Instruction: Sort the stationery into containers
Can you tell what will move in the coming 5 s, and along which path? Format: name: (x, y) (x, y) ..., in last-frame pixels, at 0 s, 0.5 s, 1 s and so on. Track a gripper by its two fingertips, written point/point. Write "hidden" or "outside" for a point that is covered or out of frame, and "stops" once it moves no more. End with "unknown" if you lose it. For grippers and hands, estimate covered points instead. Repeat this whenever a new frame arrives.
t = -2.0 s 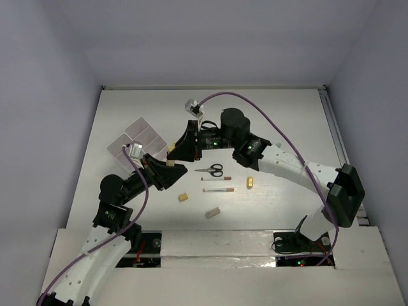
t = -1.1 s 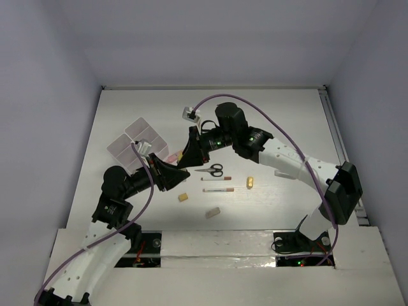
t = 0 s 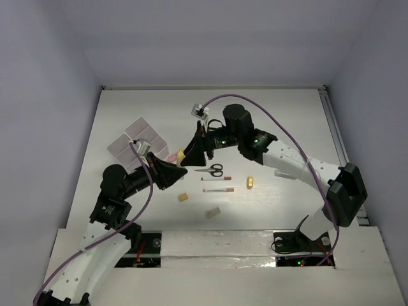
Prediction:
yellow highlighter: (181, 164) (171, 154) (170, 154) (171, 155) (172, 155) (173, 154) (175, 153) (174, 152) (174, 152) (171, 153) (169, 154)
yellow highlighter cap: (250, 182) (250, 182) (250, 182) (250, 182) (231, 168) (207, 151) (183, 134) (178, 135) (173, 136) (170, 139) (168, 142)
robot's left gripper: (185, 167)/(187, 169) (176, 158)/(178, 159) (174, 159)/(176, 160) (175, 160)/(177, 161) (176, 160)/(178, 162) (178, 160)/(180, 161) (177, 159)/(180, 160) (176, 159)/(179, 159) (176, 159)/(179, 159) (173, 158)/(176, 159) (170, 158)/(173, 159)
robot's right gripper: (181, 163)/(183, 154) (214, 154)/(214, 154) (244, 171)/(257, 171) (247, 177)/(254, 177) (249, 176)/(252, 176) (217, 124)/(220, 124) (181, 125)/(184, 124) (174, 125)/(177, 124) (170, 126)/(173, 125) (168, 130)/(172, 129) (164, 133)/(168, 132)

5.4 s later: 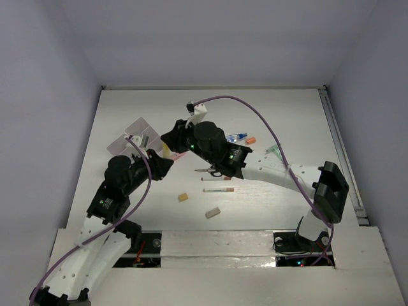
yellow highlighter: (167, 156) (166, 161) (166, 164) (166, 171) (167, 177) (167, 182) (167, 184) (166, 183) (164, 179) (164, 171) (165, 155)
yellow highlighter cap: (166, 145) (164, 149) (164, 153) (165, 160) (166, 166) (168, 172) (169, 174) (169, 174) (167, 170) (165, 161) (166, 146)
robot's left gripper: (169, 159)/(172, 160) (168, 163)/(171, 163) (168, 166)/(171, 167) (168, 174)/(171, 174) (168, 180)/(171, 180) (168, 185)/(171, 186) (168, 189)/(171, 189) (166, 188)/(169, 189) (165, 182)/(167, 183) (165, 174)/(168, 174) (150, 150)/(168, 155)
robot's right gripper: (162, 136)/(166, 135) (161, 142)/(165, 141) (160, 147)/(164, 146) (163, 155)/(166, 154) (164, 162)/(167, 161) (165, 168)/(167, 167) (169, 173)/(171, 171) (168, 173)/(171, 172) (164, 168)/(167, 166) (163, 155)/(165, 154) (165, 144)/(168, 144)

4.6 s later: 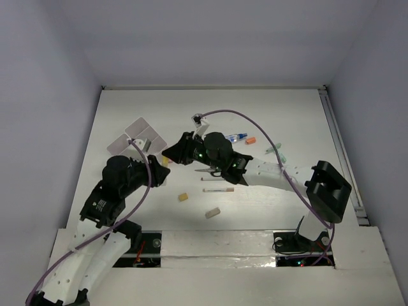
yellow highlighter: (164, 170) (165, 153) (146, 129) (140, 120) (141, 124) (142, 129) stops
yellow highlighter cap: (165, 159) (166, 144) (147, 119) (142, 111) (142, 117) (143, 128) stops
robot's left gripper: (164, 168)/(169, 169) (145, 149)/(168, 155) (126, 146)/(152, 147) (125, 146)/(150, 147) (125, 146)/(150, 146) (125, 146)/(151, 146) (130, 146)/(155, 148) (142, 146)/(166, 152) (144, 150)/(166, 161) (143, 152)/(165, 165) (143, 153)/(165, 165)
robot's right gripper: (163, 153)/(165, 152) (164, 139)/(167, 139) (147, 111)/(150, 111) (140, 101)/(144, 100) (140, 108)/(145, 107) (144, 118)/(156, 114) (208, 133)/(208, 133) (267, 152)/(272, 155) (283, 163)/(295, 174) (286, 169)/(295, 179) (284, 166)/(291, 172)

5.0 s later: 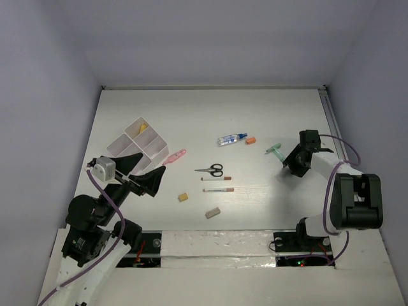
grey highlighter with orange tip: (286, 171) (286, 171) (285, 172) (285, 173) (271, 168) (207, 150) (195, 135) (188, 138) (184, 142) (182, 142) (180, 143)
robot's left gripper: (143, 153)/(165, 165) (143, 153)/(165, 165) (141, 155)/(163, 168) (141, 156)/(162, 170) (158, 155)/(176, 169) (172, 156)/(187, 164) (180, 157)/(192, 160) (183, 152)/(192, 154) (183, 151)/(189, 152) (183, 151)/(186, 151) (179, 152)/(182, 153)
robot's right gripper: (285, 166)/(291, 172) (281, 168)/(288, 174) (282, 174)/(288, 179) (284, 176)/(288, 179) (268, 168)/(272, 170) (204, 152)/(208, 152) (191, 138)/(194, 138) (185, 142)/(187, 142) (180, 147)/(182, 147) (179, 147)/(181, 147) (193, 143)/(201, 145)

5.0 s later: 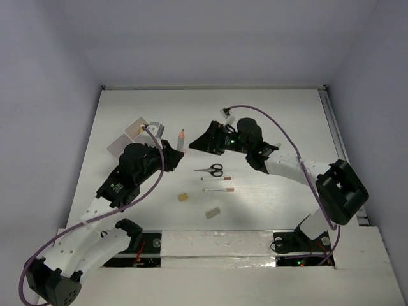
grey highlighter with orange tip: (180, 143) (174, 140) (173, 141) (173, 142) (172, 142) (171, 141) (173, 141) stops
orange highlighter cap: hidden hidden (251, 140) (251, 140) (252, 140) (254, 140) (255, 141) hidden (210, 117) (188, 115) (178, 118)
robot's left gripper: (180, 152)/(183, 153) (174, 150)/(177, 151) (174, 151)/(176, 152) (174, 151)/(176, 152) (173, 151)/(176, 152) (173, 150)/(175, 152) (173, 150)/(175, 151) (174, 149)/(177, 150) stops
robot's right gripper: (190, 144)/(197, 147) (239, 135)/(239, 136) (248, 140)/(260, 145) (249, 137)/(257, 141) (251, 139)/(256, 141) (253, 138)/(260, 140) (255, 140)/(258, 140) (253, 119)/(257, 120) (196, 114)/(199, 114) (181, 112)/(184, 112) (175, 116)/(178, 115)

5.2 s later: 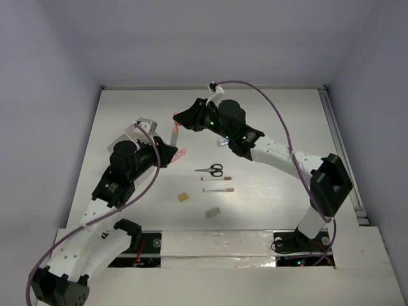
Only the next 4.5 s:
grey highlighter with orange tip: (174, 138) (174, 137) (173, 137) (170, 138) (168, 143) (167, 150) (167, 157) (162, 147) (158, 125) (147, 115)
orange highlighter cap: (177, 119) (176, 122) (175, 125) (172, 127) (170, 132) (169, 139) (168, 146) (162, 137) (159, 113) (148, 103)
robot's left gripper: (174, 147)/(176, 148) (173, 147)/(176, 148) (173, 147)/(175, 148) (170, 148)/(173, 149) (169, 150)/(171, 151) (168, 157)/(170, 158) (166, 166)/(169, 166) (164, 162)/(167, 163) (141, 141)/(157, 145) (129, 141)/(153, 144)
robot's right gripper: (174, 116)/(177, 116) (173, 118)/(176, 118) (172, 122)/(175, 122) (169, 125)/(172, 125) (167, 128)/(171, 128) (166, 137)/(170, 137) (165, 147)/(168, 147) (163, 142)/(166, 142) (156, 109)/(159, 109) (144, 102)/(148, 102)

